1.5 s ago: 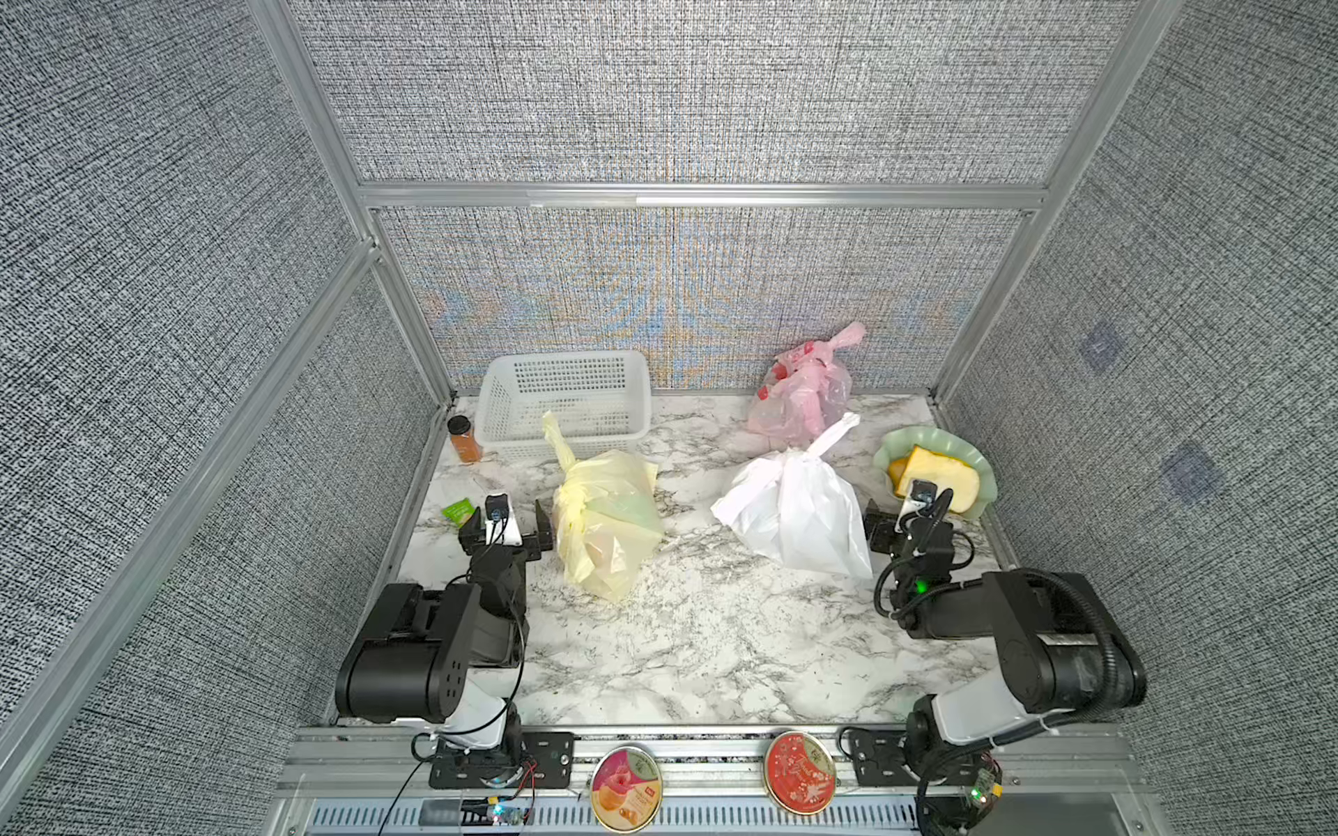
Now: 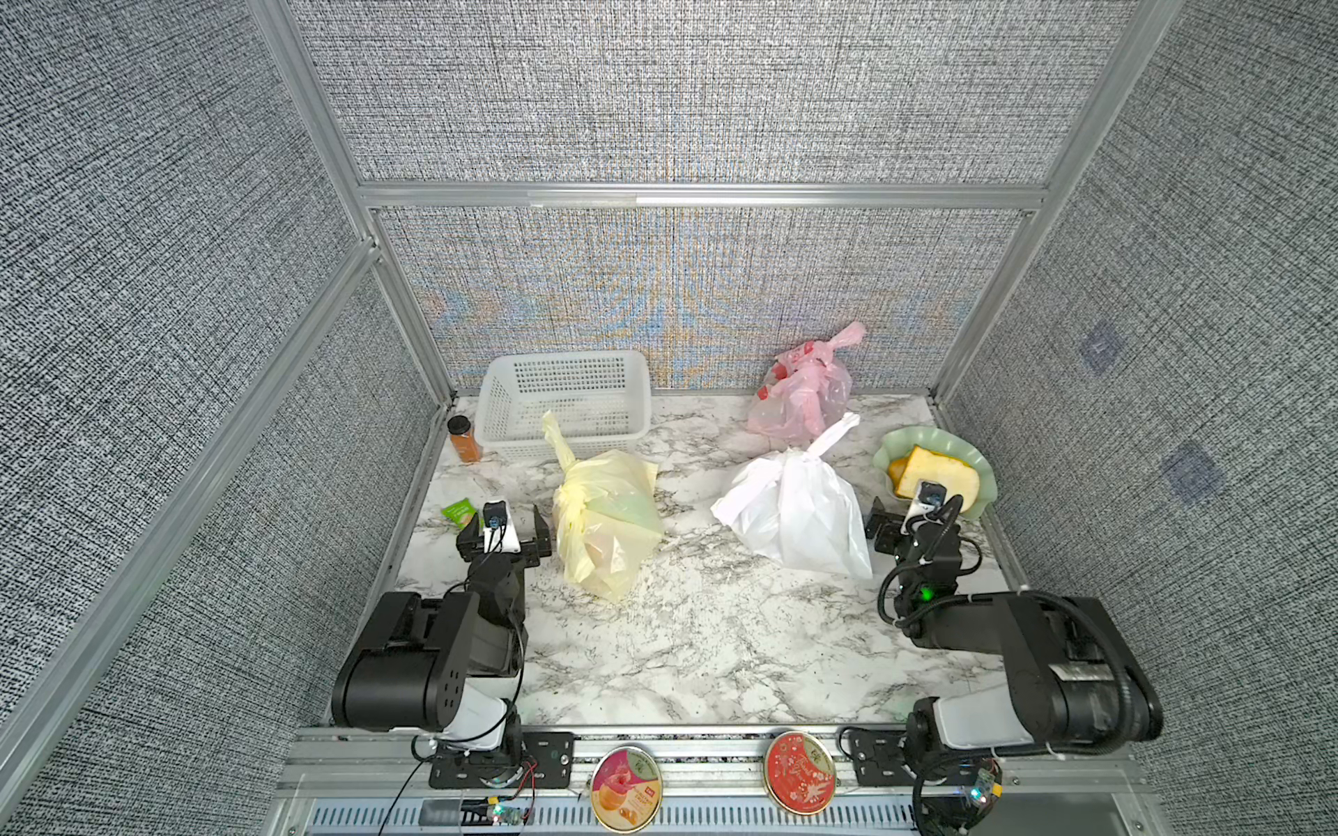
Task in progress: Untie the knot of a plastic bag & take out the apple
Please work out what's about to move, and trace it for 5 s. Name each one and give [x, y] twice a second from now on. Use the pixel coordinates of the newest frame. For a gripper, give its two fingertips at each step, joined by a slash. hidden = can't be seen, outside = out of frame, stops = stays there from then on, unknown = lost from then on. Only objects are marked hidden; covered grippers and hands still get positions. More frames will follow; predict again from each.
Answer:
white plastic bag: [797, 510] [792, 515] [788, 520] [778, 531] [757, 551] [736, 571] [732, 571] [732, 571] [748, 552] [745, 544] [742, 536]
left gripper: [470, 514]/[537, 510] [532, 506]/[581, 504] [593, 498]/[624, 499] [641, 502]/[661, 505] [671, 522]/[688, 528] [700, 543]/[715, 552] [713, 558]/[721, 568] [705, 545]/[713, 554] [675, 545]/[682, 558] [668, 543]/[680, 559] [661, 541]/[679, 561]
right gripper: [876, 502]/[945, 500] [841, 493]/[885, 497] [807, 484]/[826, 495] [779, 493]/[785, 504] [763, 530]/[772, 532] [746, 566]/[759, 560] [744, 596]/[755, 589] [780, 560]/[786, 554] [824, 541]/[830, 537] [811, 513]/[817, 508] [799, 484]/[805, 479]

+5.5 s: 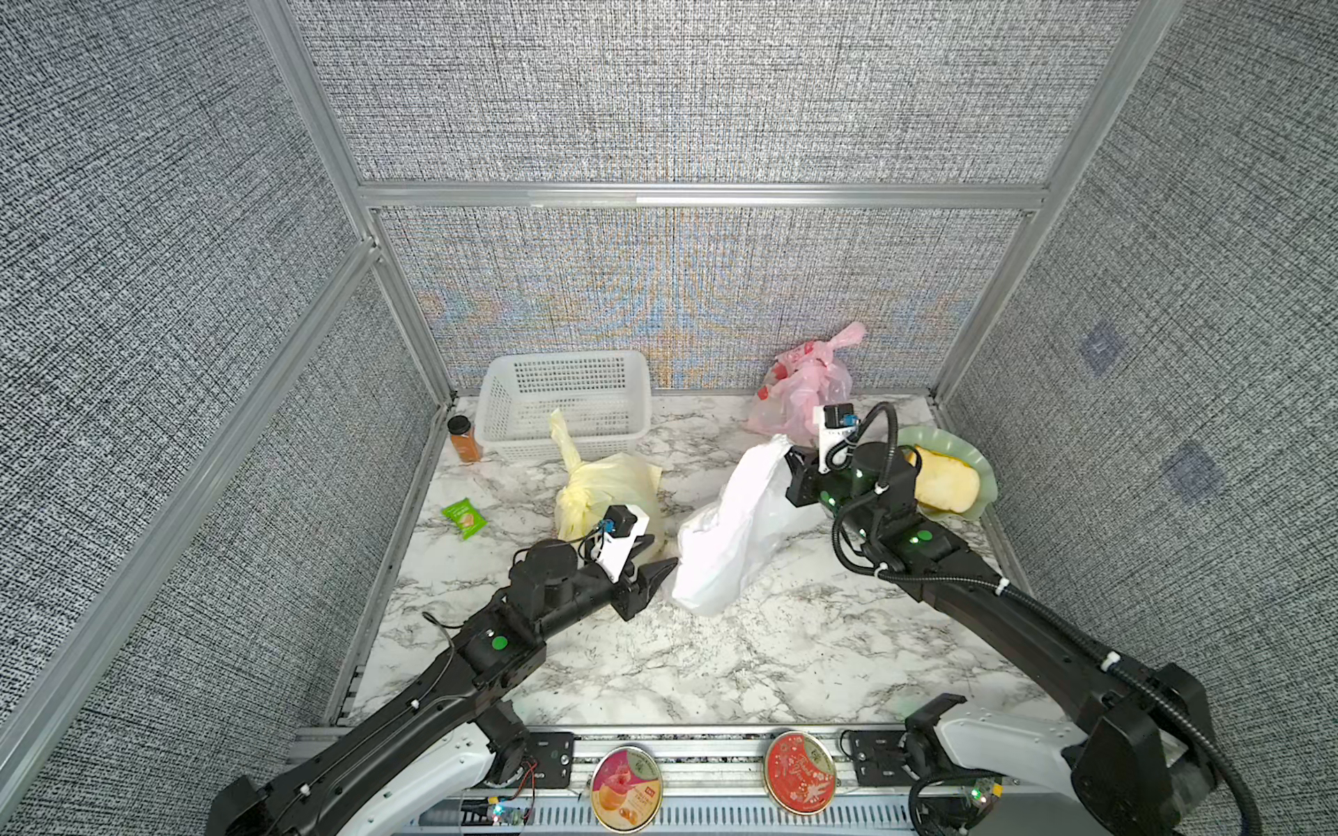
left gripper: [654, 539]/[677, 562] [703, 546]/[719, 560] [718, 569]/[731, 576] [715, 575]/[730, 582] [737, 549]/[752, 558] [722, 568]/[733, 576] [701, 582]/[715, 580] [704, 574]/[717, 571] [701, 548]/[716, 553] [698, 522]/[715, 535] [696, 535]/[705, 541]
right gripper: [786, 456]/[792, 449] [776, 449]/[782, 443] [772, 439]/[778, 432] [771, 436]/[778, 428] [770, 442]/[776, 434] [776, 436]/[786, 428] [763, 454]/[786, 445] [761, 537]/[779, 523] [738, 514]/[753, 503] [715, 491]/[727, 483] [761, 522]/[773, 514]

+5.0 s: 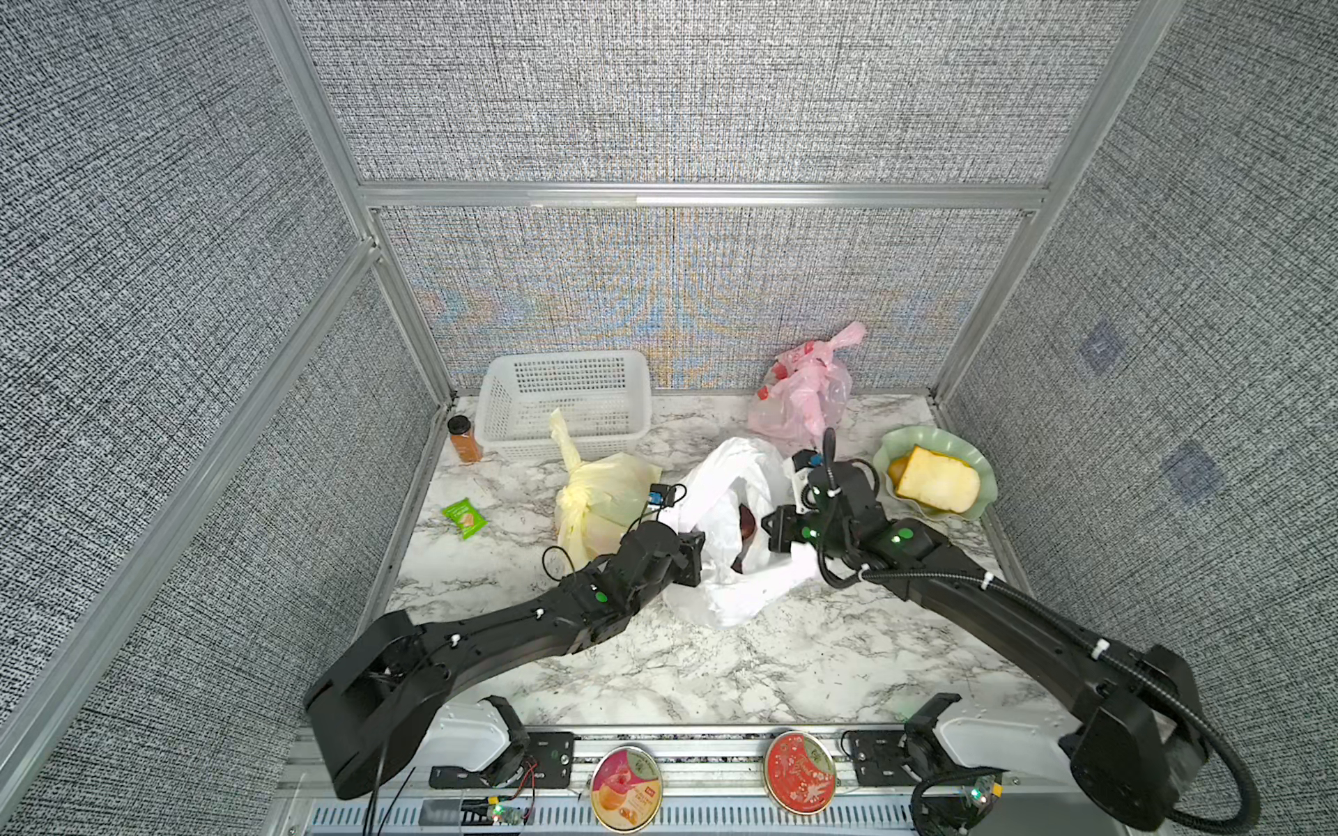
white plastic bag: [740, 527] [753, 531] [742, 529] [741, 528] [731, 533] [720, 537] [723, 553] stops
dark red apple: [744, 525] hidden hidden hidden hidden hidden [739, 562] [744, 564] [746, 564] hidden hidden
left gripper: [696, 535]/[705, 541] [698, 550]/[715, 552] [734, 514]/[738, 525] [670, 520]/[674, 529] [657, 543]/[663, 551] [656, 535]/[663, 544] [647, 544]/[654, 554] [640, 545]/[651, 554] [708, 566]/[727, 579] [762, 551]/[776, 572] [766, 557]/[779, 584]
right gripper: [761, 522]/[773, 514] [767, 520]/[780, 514] [755, 512]/[765, 504] [811, 497]/[820, 491] [766, 507]/[786, 502] [704, 570]/[717, 562] [743, 618]/[751, 612] [789, 584]/[797, 578] [788, 580]/[797, 572] [787, 607]/[794, 600] [783, 611]/[791, 604]

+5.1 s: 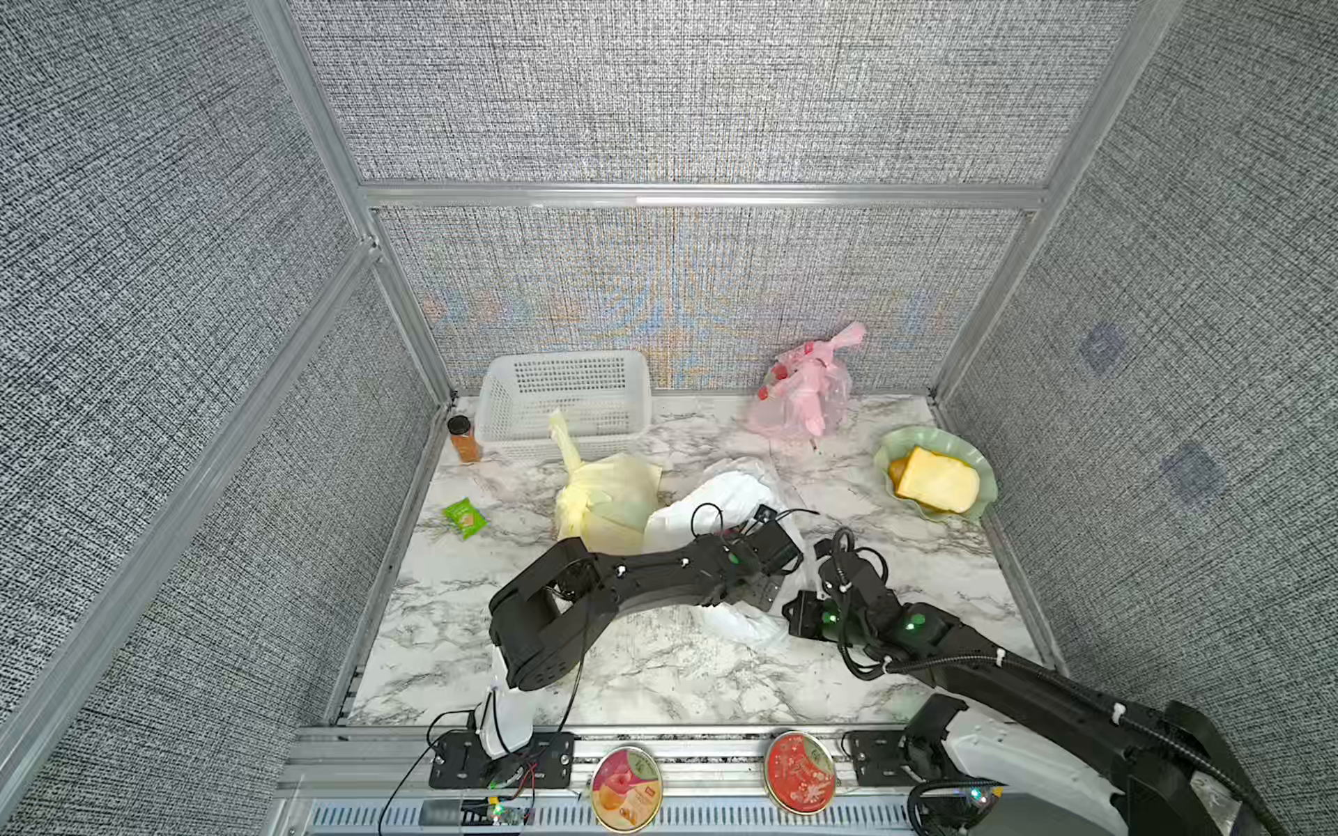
dark red apple: hidden hidden hidden [700, 472] [632, 394] [608, 399] [610, 414] hidden [608, 414] stops
left gripper: [765, 560]/[778, 587] [758, 557]/[772, 583] [735, 525]/[753, 548] [699, 478]/[723, 495] [620, 390]/[647, 395] [594, 397]/[623, 397] [590, 374]/[623, 376] [648, 414]/[677, 416] [713, 532]/[735, 552] [718, 546]/[737, 568] [708, 533]/[726, 554]

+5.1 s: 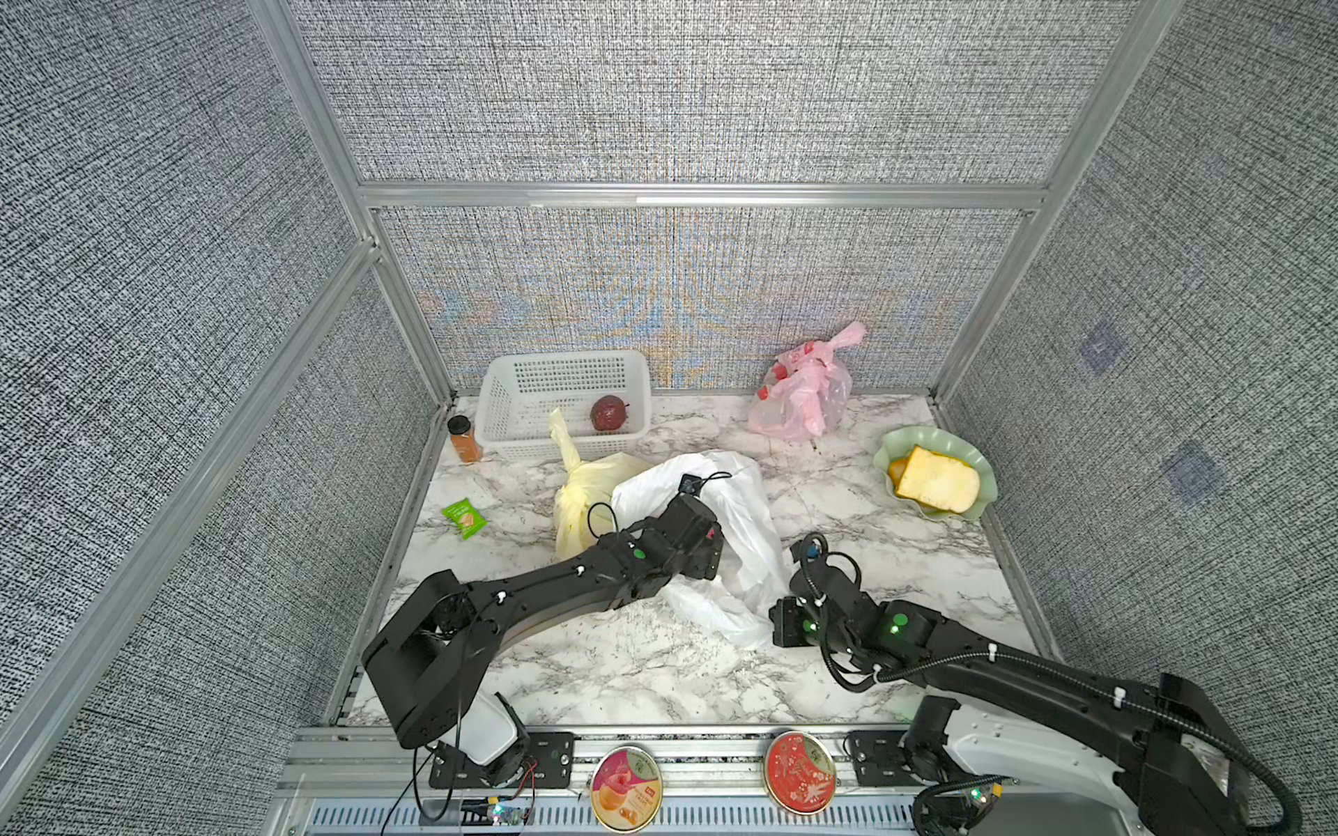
bright red apple: hidden hidden hidden [730, 541] hidden hidden hidden [732, 539] [732, 541] [732, 542] [719, 480]
left gripper: [707, 531]/[723, 552] [714, 527]/[731, 549] [718, 525]/[733, 550] [722, 530]/[739, 551] [732, 536]/[752, 558] [731, 535]/[751, 558] [728, 532]/[747, 555] [725, 529]/[742, 552] [723, 531]/[742, 556] [721, 531]/[743, 559] [706, 473]/[729, 499]
right gripper: [769, 612]/[778, 606] [762, 609]/[771, 603] [763, 605]/[771, 599] [773, 602]/[780, 596] [774, 604]/[782, 597] [775, 599]/[783, 593] [776, 593]/[783, 587] [778, 587]/[784, 581] [780, 583]/[786, 577] [782, 579]/[788, 573] [782, 572]/[788, 566]

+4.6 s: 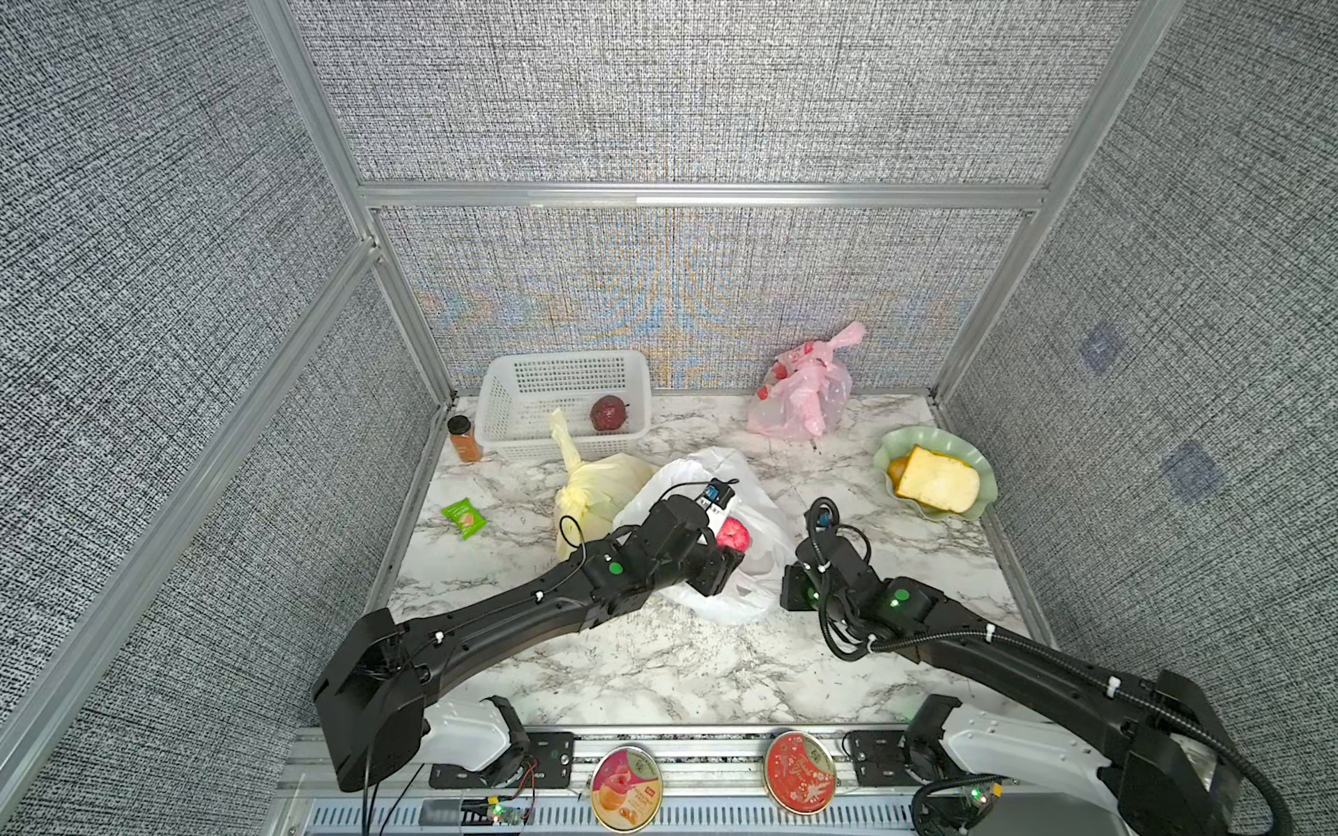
bright red apple: [734, 537] [715, 466] [673, 436] [631, 407] [603, 402] [599, 422] stops
left gripper: [721, 527]/[744, 554] [702, 460]/[725, 485] [661, 433]/[685, 450] [619, 407]/[645, 416] [590, 398]/[618, 402] [585, 393]/[615, 395] [614, 414]/[644, 419] [675, 510]/[700, 523] [700, 559]/[721, 578] [695, 565]/[710, 583] [711, 546]/[726, 564]
right gripper: [782, 579]/[788, 573] [782, 571]/[788, 564] [782, 570]/[788, 563] [782, 569]/[788, 563] [782, 568]/[788, 562] [781, 568]/[787, 561] [778, 565]/[784, 559] [767, 579]/[774, 573] [755, 601]/[764, 595] [757, 605]/[766, 599] [759, 591]/[768, 585]

